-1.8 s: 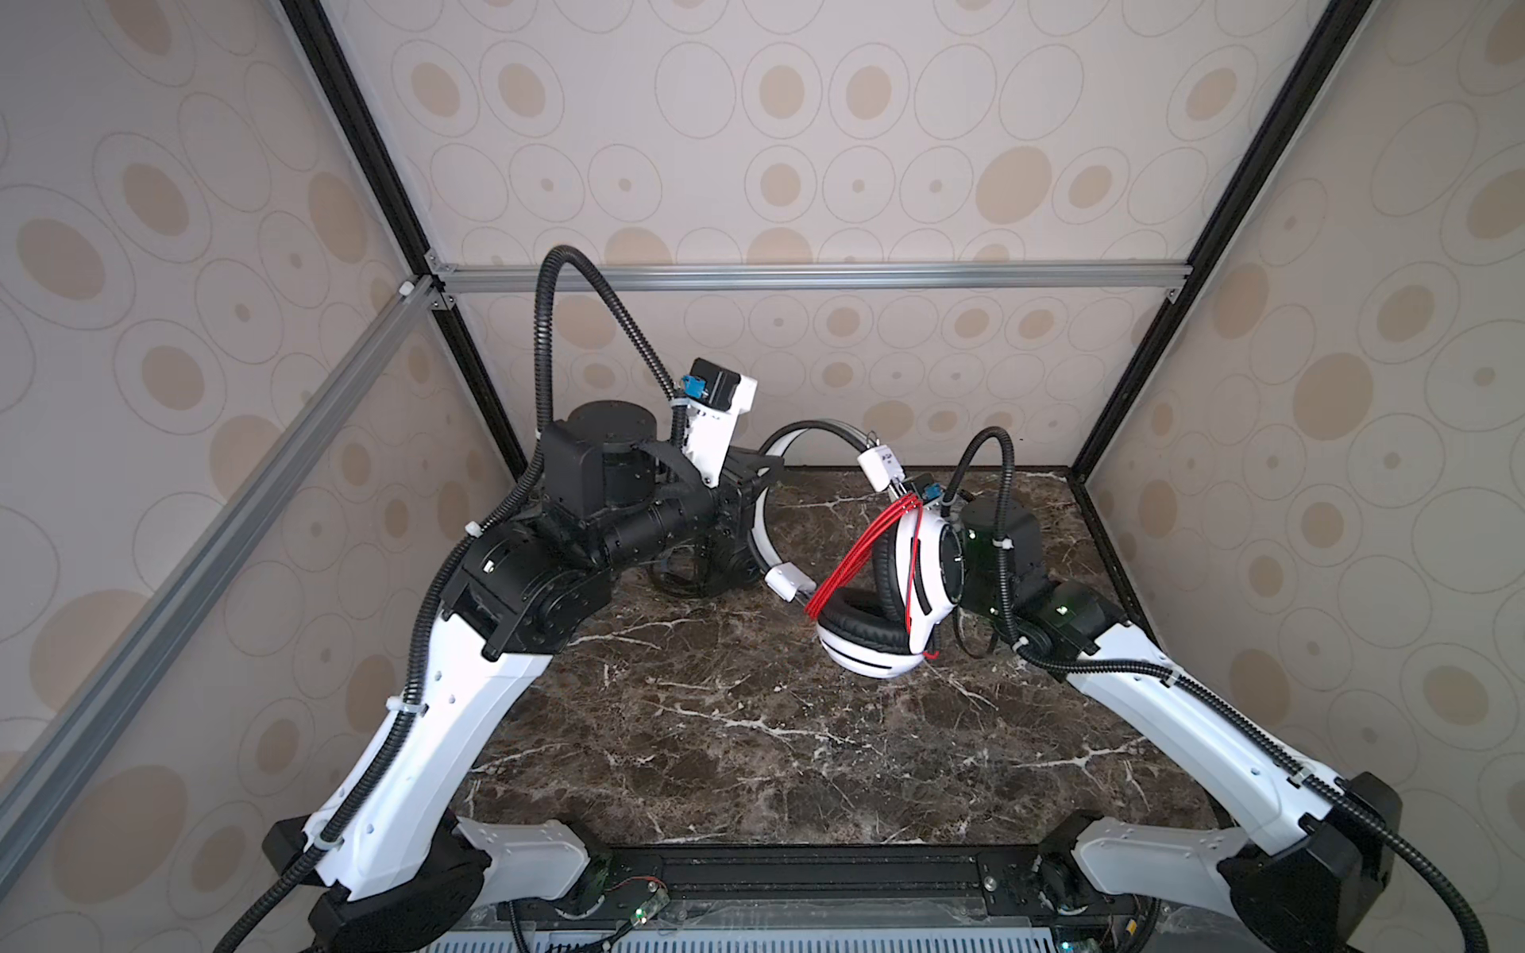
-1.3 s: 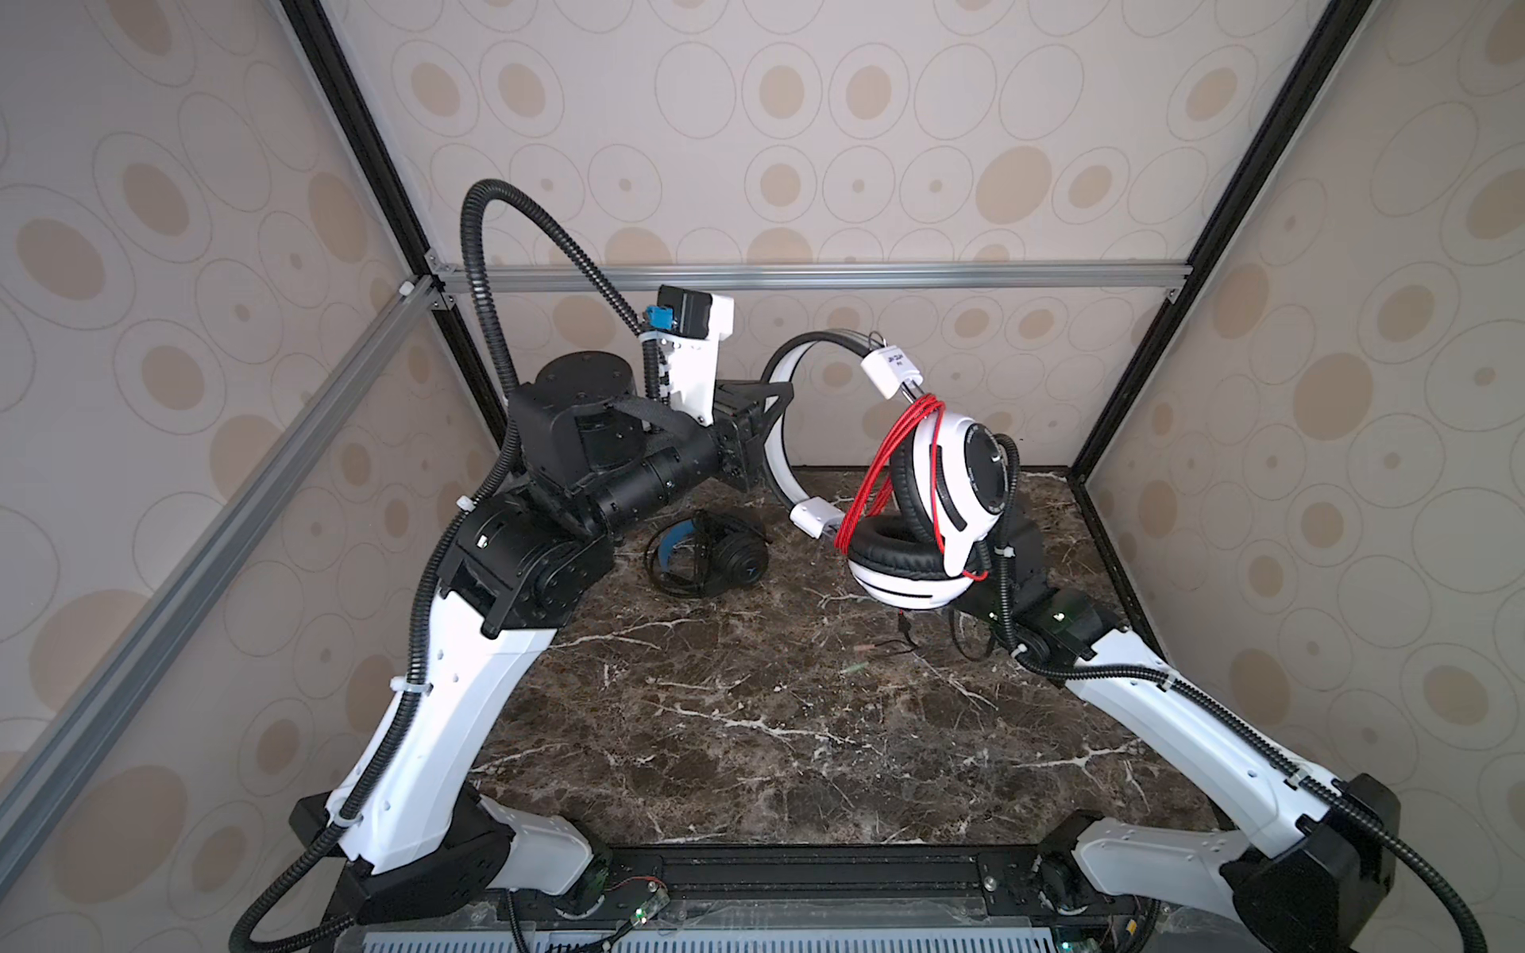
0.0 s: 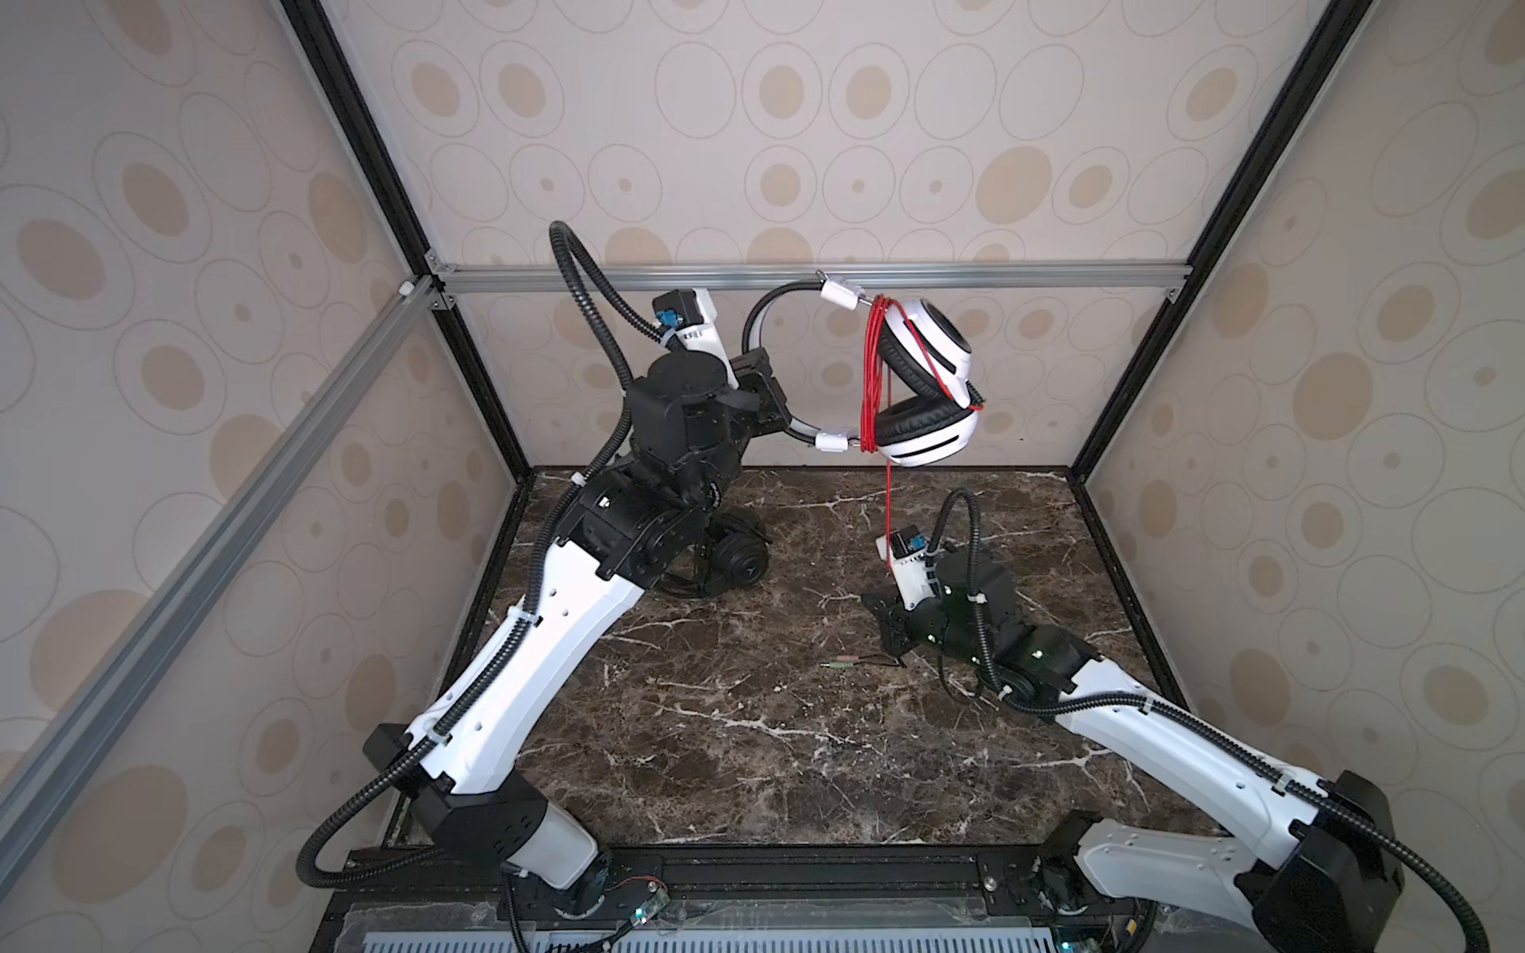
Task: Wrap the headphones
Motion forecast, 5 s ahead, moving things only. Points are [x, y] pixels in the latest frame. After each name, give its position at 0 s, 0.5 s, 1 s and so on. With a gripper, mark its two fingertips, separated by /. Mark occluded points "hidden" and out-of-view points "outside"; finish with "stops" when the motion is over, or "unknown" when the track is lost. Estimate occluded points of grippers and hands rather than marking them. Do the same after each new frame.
white headphones with red cable: [886, 376] [884, 381] [853, 436] [816, 533] [810, 599] [813, 616] [815, 633] [823, 625] [828, 615] [837, 599] [845, 587]
left gripper: [760, 367]/[765, 386] [765, 374]/[770, 391] [765, 424]/[767, 441] [750, 493]/[750, 509] [746, 541]/[746, 555] [748, 552]/[748, 566] [750, 562]/[750, 577] [758, 551]/[756, 566] [760, 545]/[758, 559] [762, 534]/[758, 549] [762, 525]/[758, 541]
right gripper: [863, 596]/[867, 603] [848, 608]/[853, 615] [839, 605]/[843, 612] [853, 595]/[858, 602] [856, 603]/[861, 610] [870, 604]/[875, 611] [884, 605]/[888, 612] [894, 601]/[899, 608] [901, 624]/[906, 631] [905, 641]/[909, 648] [908, 643]/[913, 650]

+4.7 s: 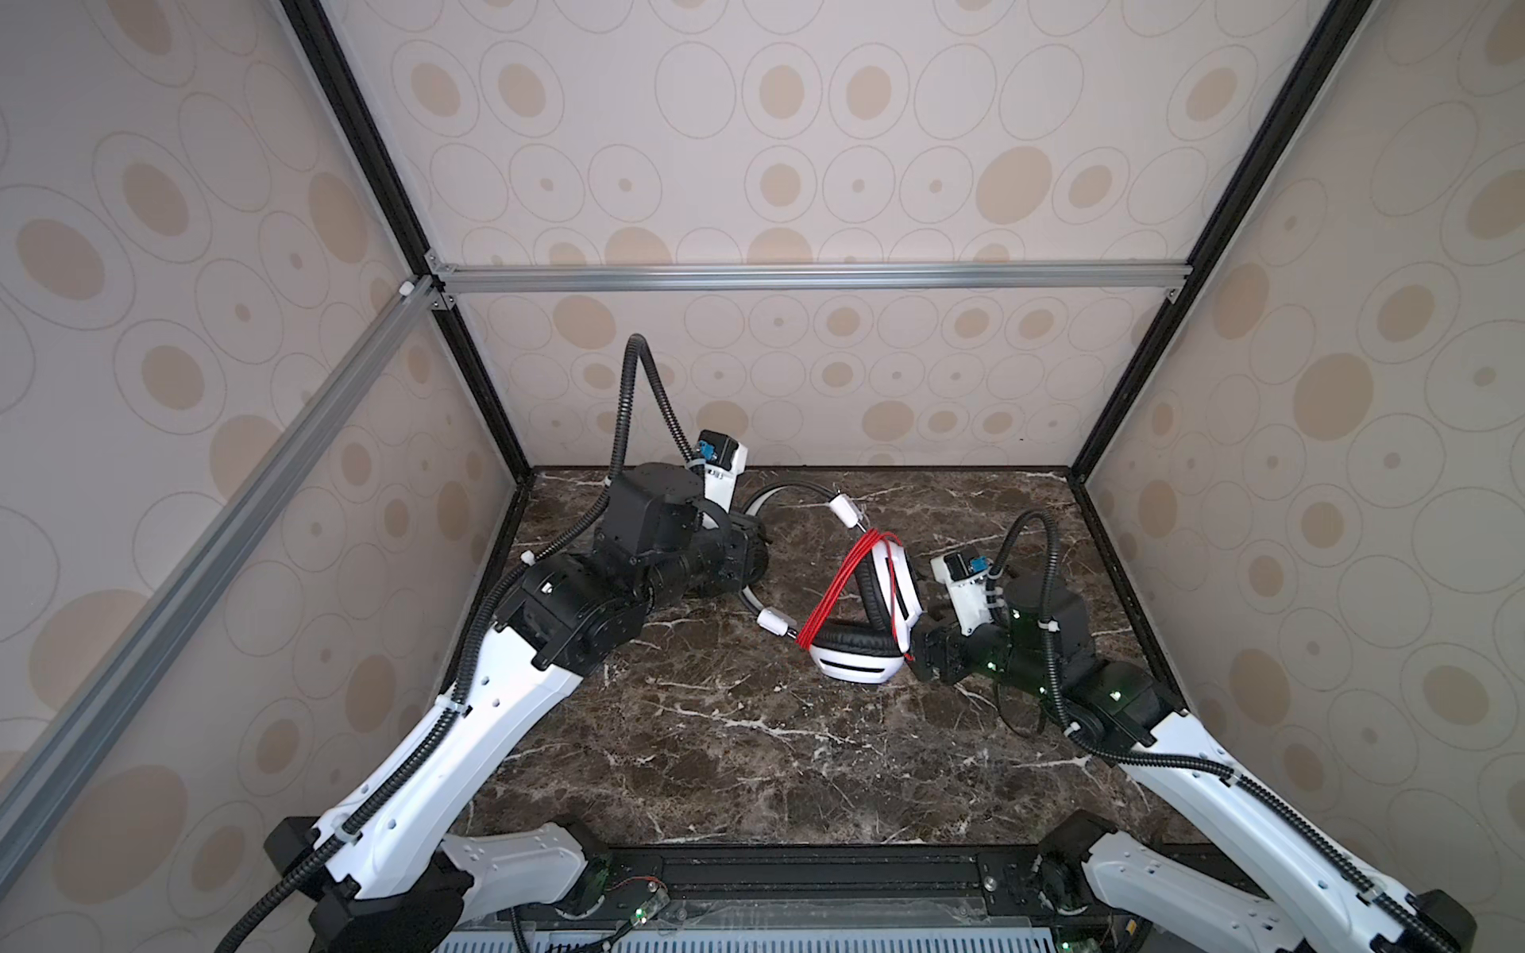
white headphones with red cable: [841, 591] [847, 585] [851, 580] [852, 578] [854, 577] [859, 569] [868, 547] [871, 510] [866, 489] [861, 485] [851, 506]
left gripper: [762, 529]/[758, 543] [762, 523]/[758, 539] [762, 519]/[758, 536] [763, 518]/[759, 535] [765, 517]/[760, 534] [767, 512]/[762, 529] [770, 499]/[768, 516] [770, 485]/[770, 501] [770, 480]/[772, 494] [769, 477]/[771, 492] [767, 493]/[769, 507]
right gripper: [906, 646]/[910, 653] [910, 641]/[915, 648] [911, 633]/[915, 640] [907, 624]/[912, 631] [906, 624]/[911, 631] [904, 622]/[909, 629] [893, 614]/[898, 621] [883, 602]/[888, 609] [885, 596]/[890, 603] [866, 585]/[871, 592] [849, 569]/[854, 577]

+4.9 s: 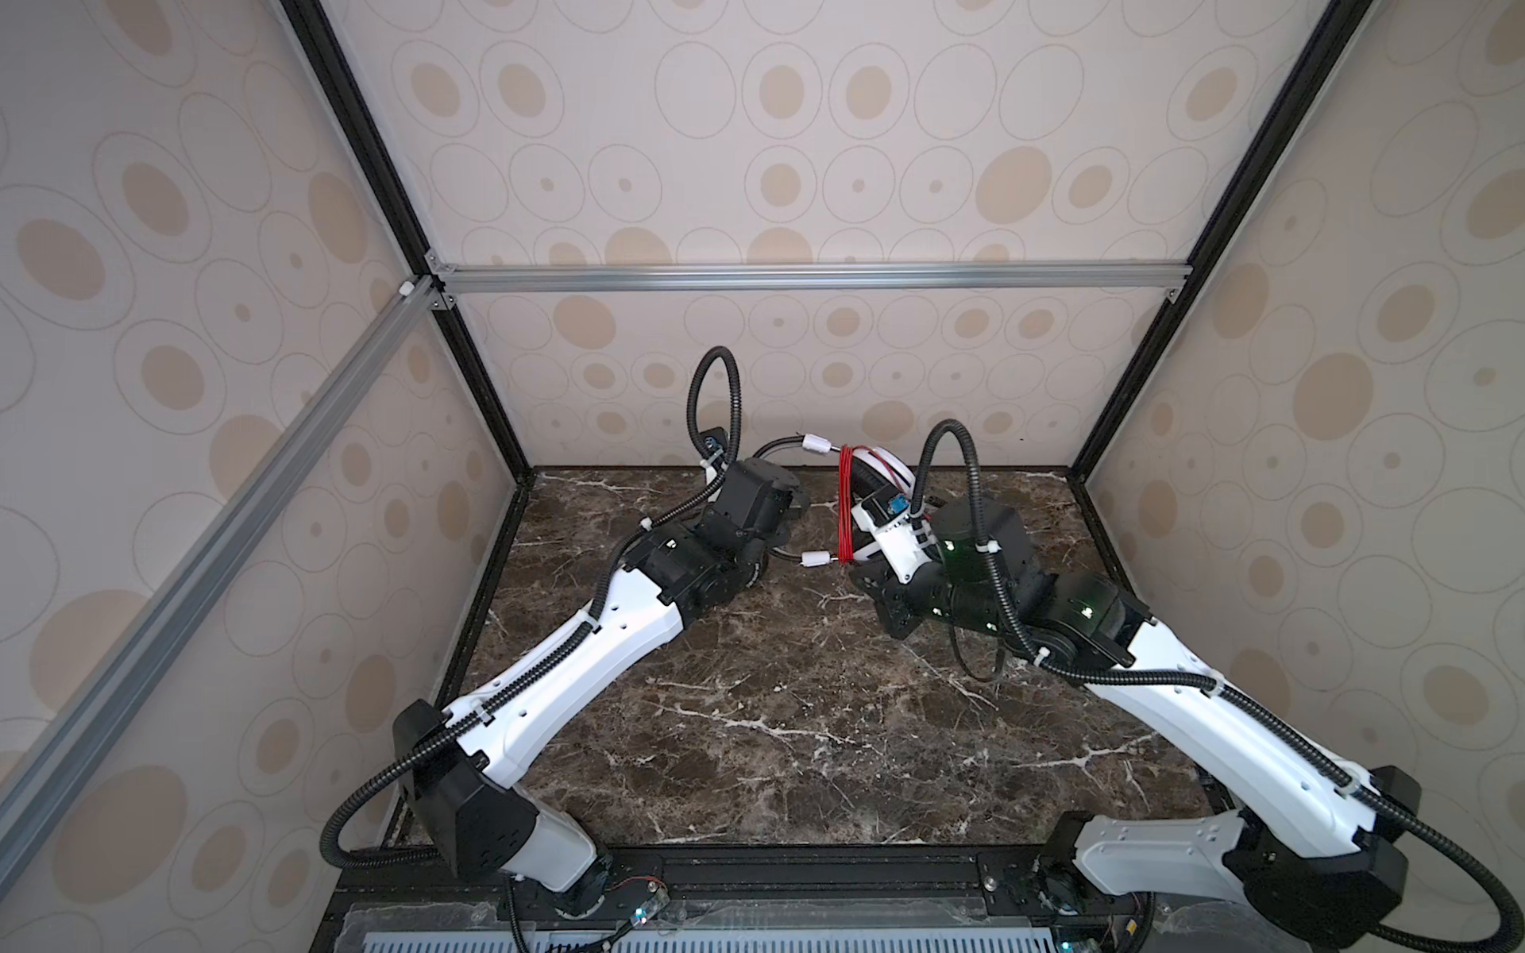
white headphones with red cable: [853, 500] [841, 527] [841, 540] [845, 549] [849, 585] [851, 635] [849, 621] [830, 588] [821, 571] [817, 563] [814, 559]
left gripper: [767, 491]/[770, 505] [765, 503]/[767, 517] [767, 515]/[769, 529] [773, 521]/[773, 535] [778, 548]/[777, 562] [784, 579]/[782, 594] [781, 567]/[778, 581] [755, 544]/[753, 558] [742, 533]/[739, 547] [735, 527]/[733, 541] [732, 523]/[730, 537]
right gripper: [851, 569]/[855, 577] [843, 569]/[848, 577] [842, 577]/[846, 585] [839, 583]/[844, 590] [846, 569]/[857, 592] [868, 549]/[879, 583] [900, 568]/[916, 601] [893, 629]/[916, 660] [868, 666]/[895, 694] [847, 672]/[874, 698] [838, 663]/[864, 689]

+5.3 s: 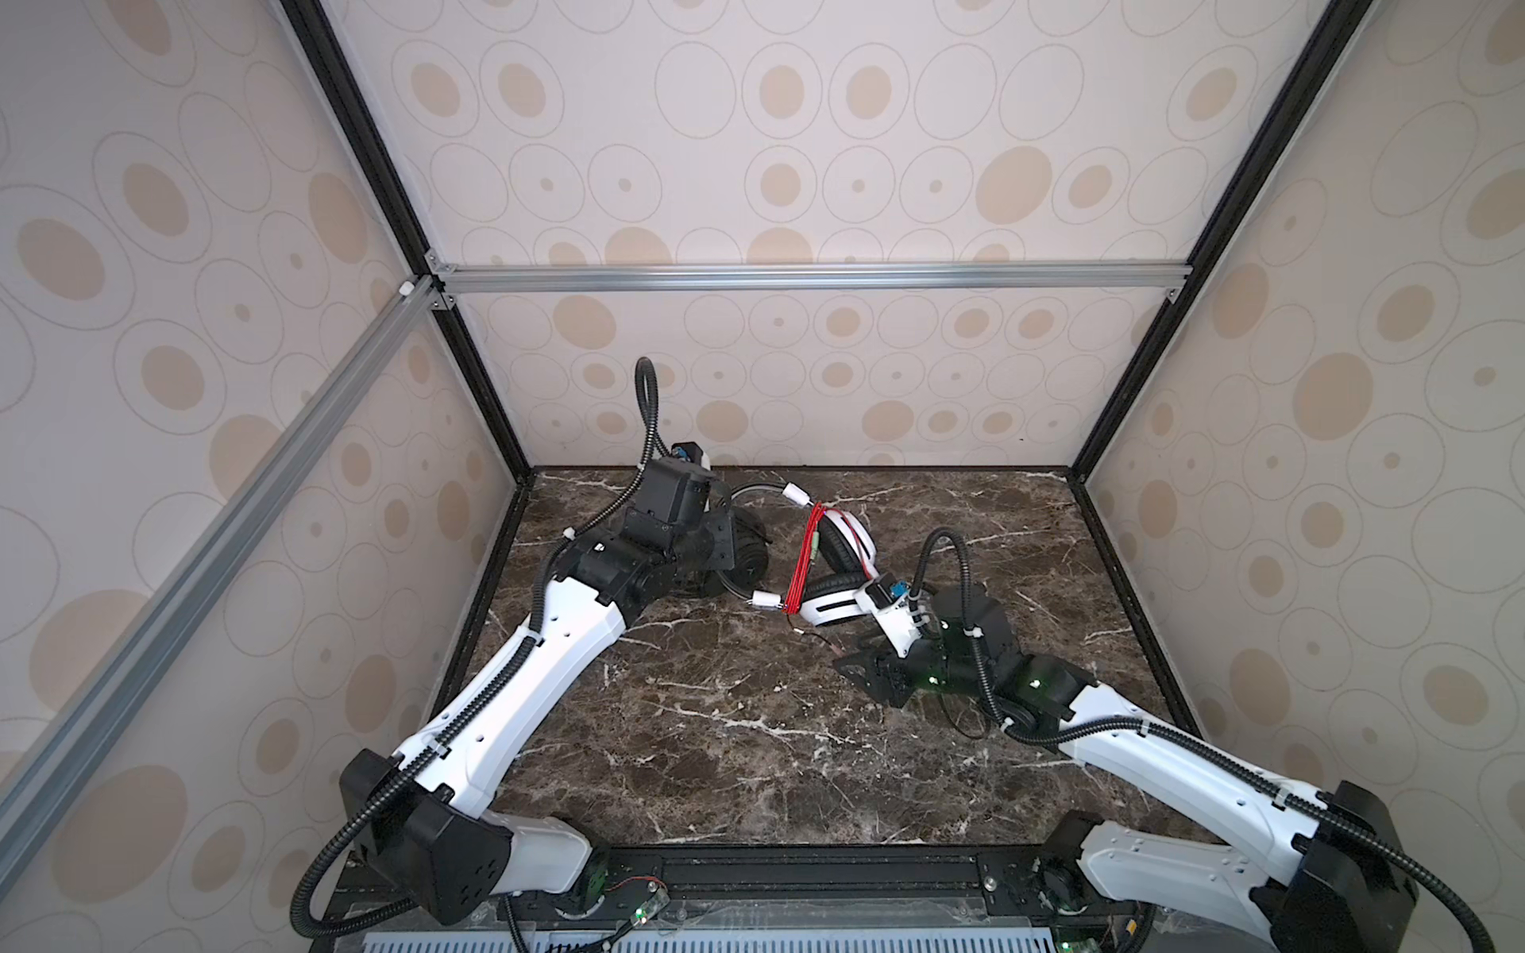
right gripper: [834, 660]/[860, 686] [843, 660]/[866, 685] [851, 658]/[872, 681] [848, 656]/[869, 680] [846, 652]/[867, 676] [846, 646]/[864, 666] [849, 641]/[859, 654] [855, 638]/[860, 645] [853, 629]/[858, 636] [825, 574]/[830, 581] [814, 551]/[819, 558]

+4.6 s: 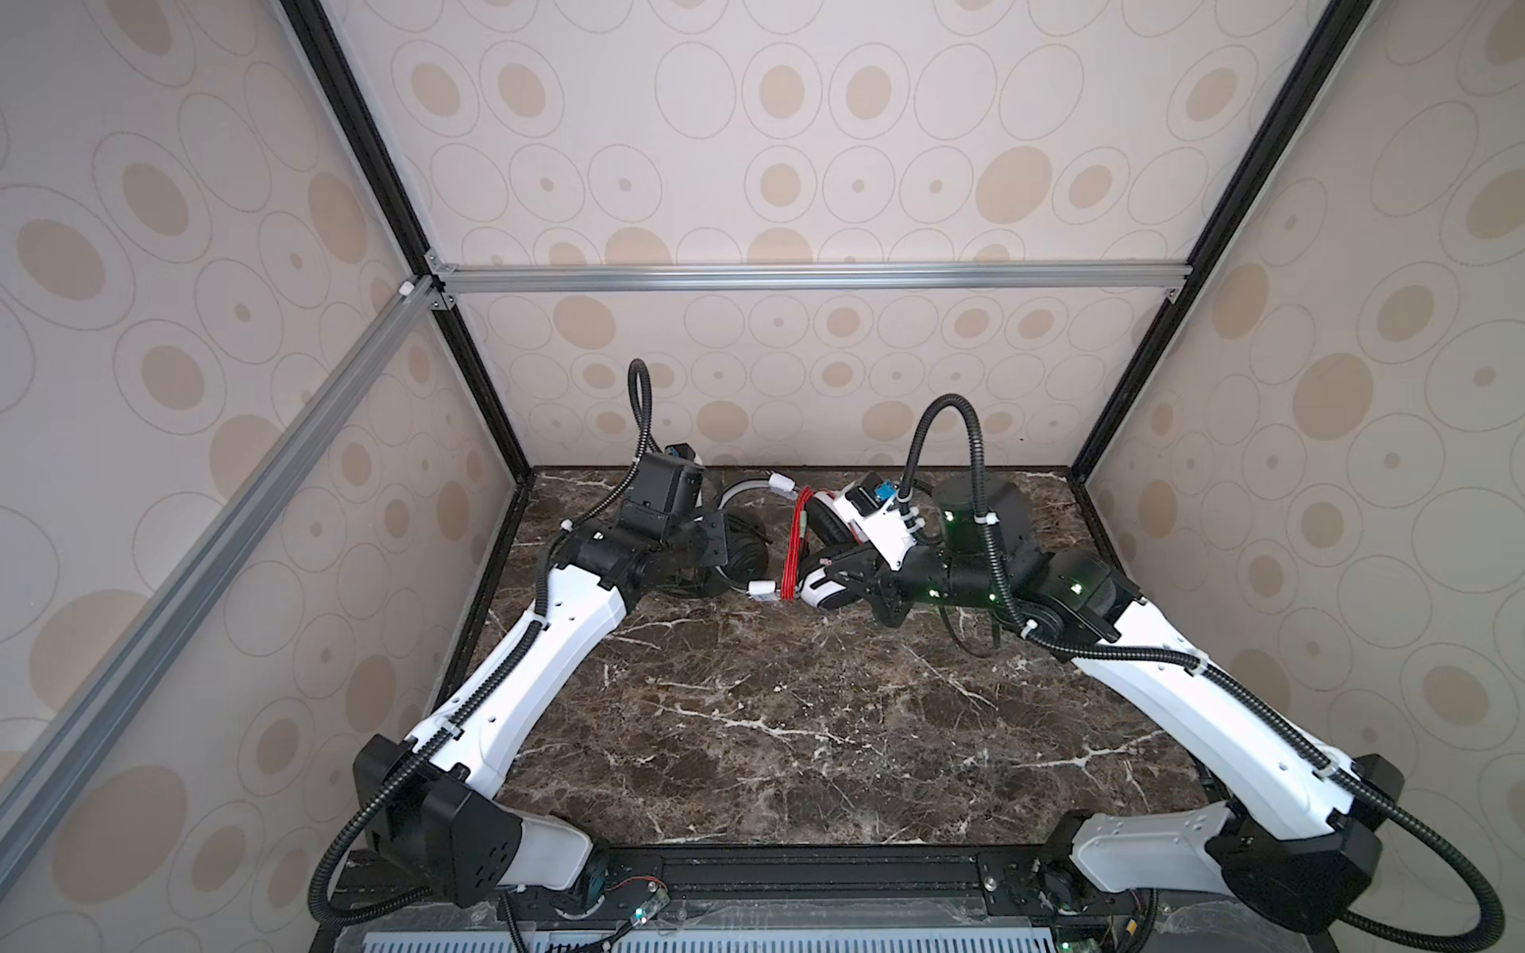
white headphones with red cable: [803, 543] [803, 543] [808, 543] [814, 546] [812, 565] [805, 586] [822, 572] [851, 560] [870, 557] stops
left gripper: [722, 517]/[720, 531] [722, 517]/[720, 531] [727, 519]/[725, 533] [732, 521]/[730, 535] [734, 535]/[732, 549] [732, 550]/[729, 565] [743, 548]/[741, 562] [777, 546]/[774, 560] [801, 546]/[800, 560] [811, 550]/[811, 565] [815, 555]/[802, 571]
right gripper: [820, 562]/[824, 569] [813, 548]/[817, 555] [811, 541]/[816, 548] [816, 538]/[822, 550] [824, 543]/[835, 564] [841, 546]/[858, 577] [872, 519]/[886, 562] [917, 512]/[929, 560] [925, 523]/[934, 570] stops

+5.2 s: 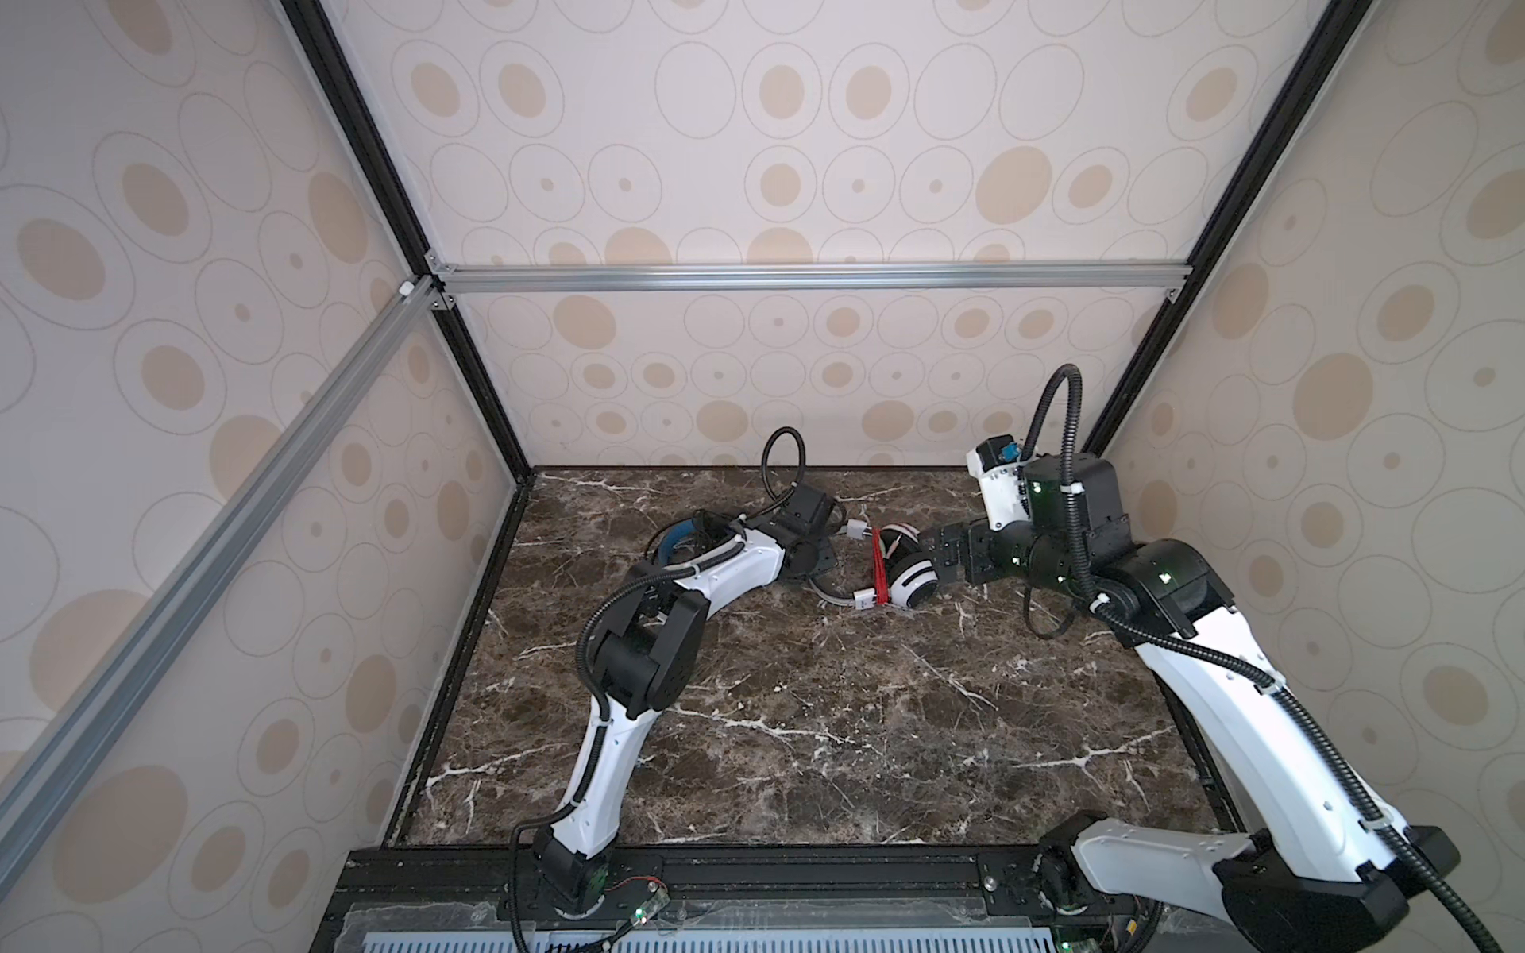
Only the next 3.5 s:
left gripper: [820, 555]/[798, 572] [863, 503]/[863, 546] [744, 604]/[745, 646] [626, 623]/[636, 663] [616, 636]/[623, 673] [626, 631]/[630, 666] [643, 619]/[646, 652] [642, 614]/[646, 646]
right gripper: [929, 531]/[937, 579] [951, 527]/[958, 577] [977, 596]/[976, 639] [996, 623]/[991, 659] [987, 603]/[983, 637] [972, 596]/[967, 631] stops

